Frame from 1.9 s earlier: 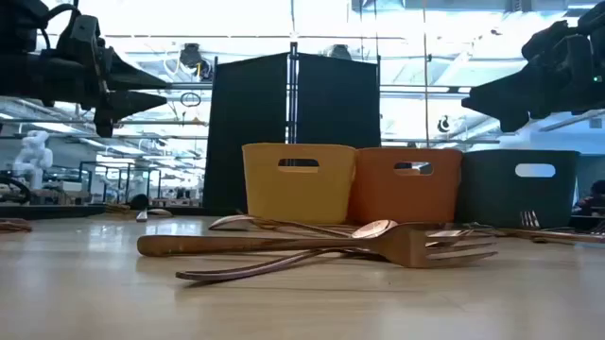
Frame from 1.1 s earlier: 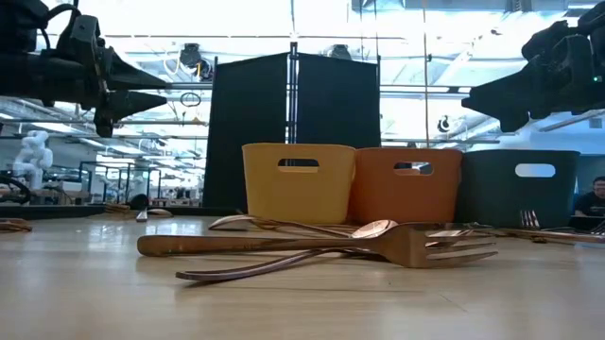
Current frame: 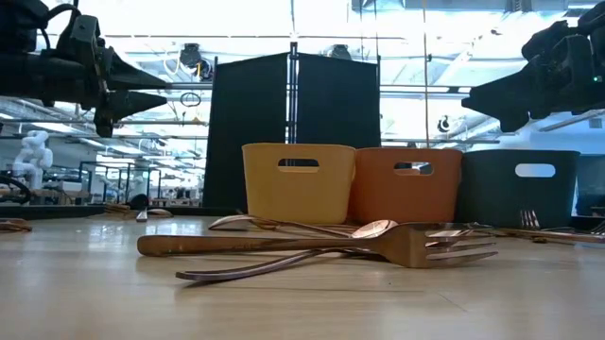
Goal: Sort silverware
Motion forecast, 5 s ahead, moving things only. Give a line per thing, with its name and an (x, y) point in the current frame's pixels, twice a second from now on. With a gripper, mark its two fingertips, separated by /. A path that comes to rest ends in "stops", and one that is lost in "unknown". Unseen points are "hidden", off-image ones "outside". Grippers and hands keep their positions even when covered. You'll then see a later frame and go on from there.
robot's left gripper: (166, 103)/(166, 89) (166, 103)/(166, 89) (166, 103)/(166, 89) (166, 102)/(166, 88) (166, 99)/(163, 83) (171, 98)/(168, 80) (199, 103)/(199, 88) (204, 141)/(206, 131) (216, 102)/(217, 88) (216, 102)/(214, 88) (215, 101)/(211, 86)
robot's right gripper: (469, 95)/(463, 103) (469, 95)/(463, 103) (469, 95)/(463, 103) (467, 93)/(462, 106) (460, 53)/(454, 70) (405, 30)/(400, 48) (396, 67)/(389, 87) (526, 182)/(530, 185) (501, 213)/(513, 214) (502, 223)/(517, 223) (493, 222)/(510, 222)

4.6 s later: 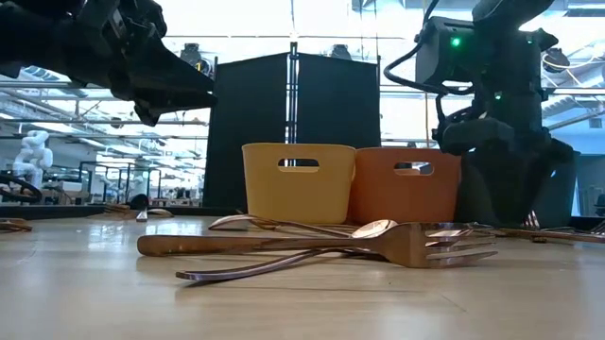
copper knife: (527, 234) (527, 234) (527, 234) (527, 234) (523, 232) (522, 230) (517, 229) (517, 229) (521, 230) (480, 154) (457, 84)
robot's left gripper: (216, 101)/(214, 87) (215, 101)/(211, 86) (214, 102)/(211, 86) (214, 102)/(211, 86) (213, 107)/(209, 92) (212, 110)/(208, 95) stops
robot's right gripper: (503, 223)/(518, 223) (490, 222)/(506, 222) (490, 229)/(509, 228) (487, 234)/(508, 235) (496, 234)/(498, 234) (492, 233)/(494, 233) (486, 225)/(486, 225) (483, 242)/(487, 242) (487, 237)/(488, 236) (443, 136)/(443, 136) (442, 74)/(442, 74)

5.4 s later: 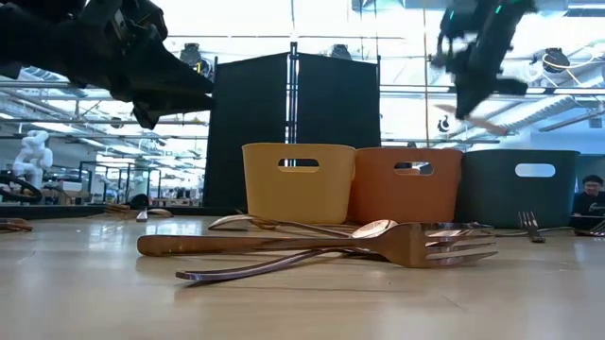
robot's left gripper: (216, 104)/(214, 89) (217, 101)/(215, 86) (217, 100)/(215, 85) (219, 95)/(217, 79) (221, 99)/(222, 82) (225, 70)/(226, 49) (227, 69)/(226, 53) (233, 102)/(231, 91) (233, 106)/(232, 97) (238, 106)/(240, 97) (238, 106)/(240, 97)
robot's right gripper: (461, 124)/(461, 124) (470, 166)/(470, 166) (490, 190)/(491, 190) (488, 183)/(495, 183) (478, 134)/(485, 135) (426, 88)/(430, 95) (439, 58)/(440, 73) (559, 81)/(565, 88) outside outside outside

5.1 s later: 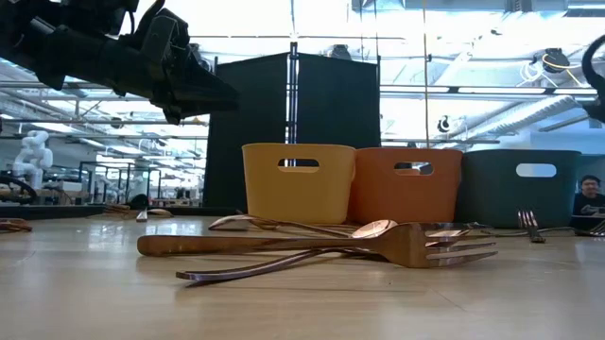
copper knife: hidden hidden hidden hidden hidden hidden hidden (577, 125) (520, 112) hidden hidden
robot's right gripper: outside outside outside outside outside outside outside outside (505, 113)/(509, 116) (499, 88)/(503, 90) (483, 152)/(486, 152)

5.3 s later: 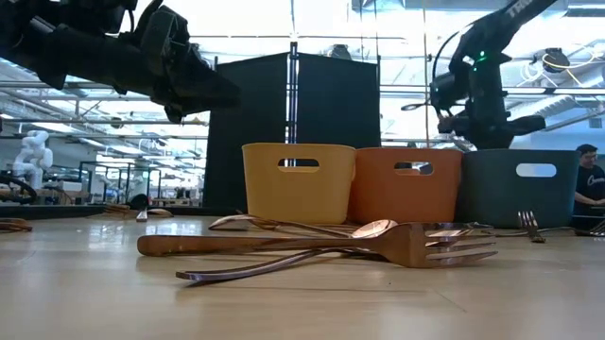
robot's left gripper: (239, 102)/(241, 92) (239, 105)/(240, 95) (239, 105)/(240, 96) (238, 107)/(239, 98) (195, 179)/(196, 173) (218, 155)/(214, 156) (230, 130)/(225, 131) (201, 65)/(188, 57) (195, 62)/(179, 51) (194, 66)/(178, 54) (193, 70)/(177, 59)
robot's right gripper: (495, 171)/(499, 171) (497, 177)/(503, 177) (496, 177)/(507, 177) (481, 147)/(490, 148) (412, 121)/(419, 123) (389, 97)/(397, 102) (341, 39)/(348, 50) (294, 140)/(305, 148) (283, 162)/(297, 167) (285, 216)/(300, 216) (291, 210)/(307, 209)

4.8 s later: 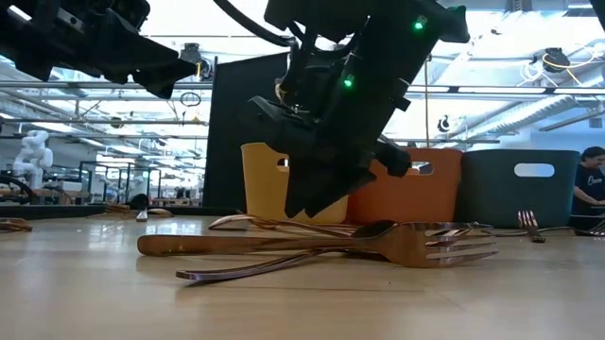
copper knife: (306, 228) (306, 228) (306, 228) (309, 224) (328, 157) (347, 84) hidden hidden hidden hidden hidden
robot's left gripper: (193, 70)/(177, 59) (193, 69)/(177, 58) (193, 70)/(178, 58) (193, 69)/(178, 58) (193, 69)/(178, 58) (194, 69)/(178, 58) (194, 69)/(178, 57) (193, 70)/(178, 57) (193, 69)/(178, 57) (202, 98)/(196, 89) (182, 142)/(190, 137)
robot's right gripper: (291, 212)/(306, 213) (293, 224)/(309, 223) (299, 246)/(311, 245) (304, 231)/(309, 231) (304, 163)/(308, 164) (383, 76)/(386, 77) (479, 128)/(481, 126) (487, 185)/(491, 184) (480, 179)/(493, 175) (417, 108)/(429, 110) (335, 58)/(344, 69)

